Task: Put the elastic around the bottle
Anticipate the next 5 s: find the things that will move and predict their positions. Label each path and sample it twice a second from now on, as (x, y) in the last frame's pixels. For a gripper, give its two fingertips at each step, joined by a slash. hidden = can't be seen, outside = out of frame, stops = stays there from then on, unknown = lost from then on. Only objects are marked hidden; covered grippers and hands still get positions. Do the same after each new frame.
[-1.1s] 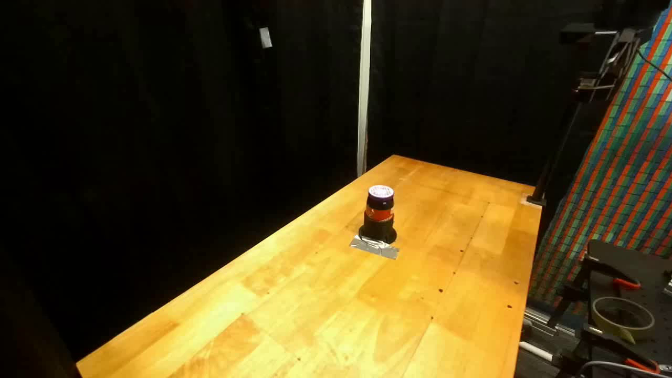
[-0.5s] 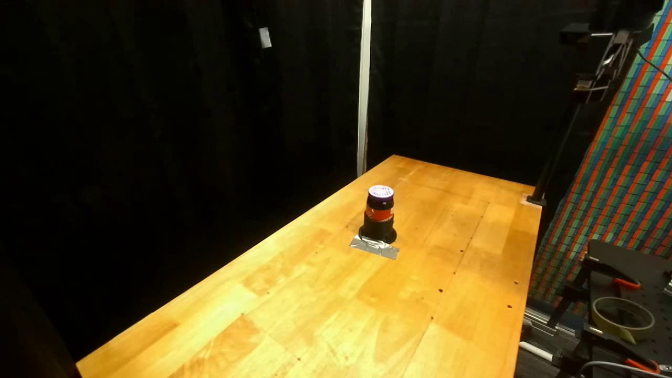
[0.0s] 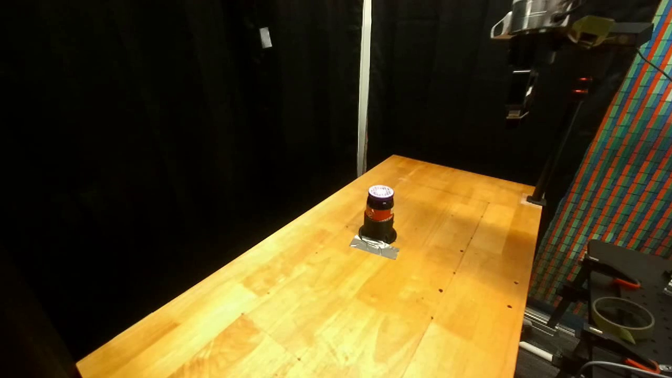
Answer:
thin rubber band: (517, 113) (440, 141) (412, 159) (387, 177) (373, 191) (386, 193) (398, 195) (347, 197) (253, 200) (355, 201) (402, 197)
gripper: (520, 123)/(514, 129) (443, 149)/(438, 157) (394, 173)/(388, 181) (373, 183)/(365, 191) (376, 192)/(369, 201) (386, 198)/(382, 209) (404, 191)/(402, 206) (408, 190)/(406, 205) (408, 198)/(408, 204) (426, 204)/(426, 207) (431, 196)/(431, 199)

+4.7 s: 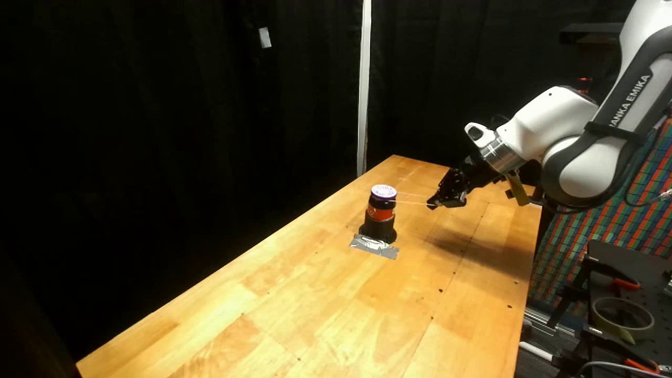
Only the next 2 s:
thin rubber band: (401, 201) (402, 196) (395, 200) (387, 204) (380, 208)
gripper: (429, 205)/(429, 208) (431, 191)/(431, 194) (431, 186)/(431, 189) (440, 182)/(439, 195) (471, 170)/(468, 191)

